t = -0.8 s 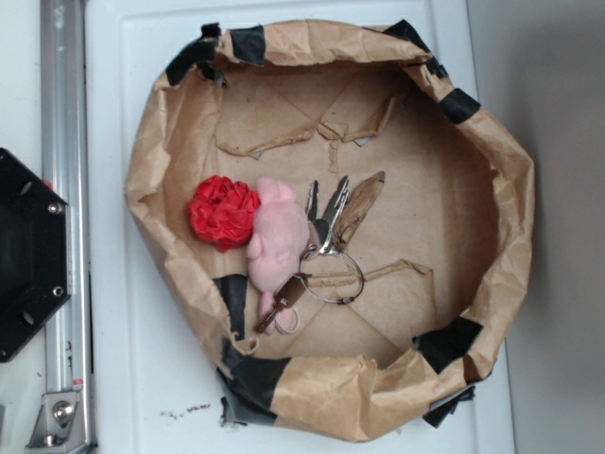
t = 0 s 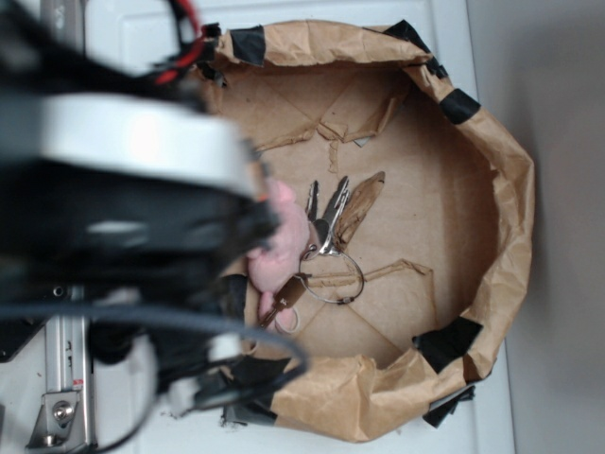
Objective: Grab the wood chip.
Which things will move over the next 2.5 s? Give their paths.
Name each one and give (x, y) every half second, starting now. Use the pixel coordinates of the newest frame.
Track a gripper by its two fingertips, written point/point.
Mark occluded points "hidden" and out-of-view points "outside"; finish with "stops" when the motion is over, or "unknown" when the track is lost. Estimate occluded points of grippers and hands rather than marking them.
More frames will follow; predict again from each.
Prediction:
black robot gripper: (194, 265)/(203, 175) (310, 219)/(278, 155) (357, 213)/(320, 156) (401, 231)/(364, 170) (395, 225)/(364, 170) (357, 236)/(338, 182)

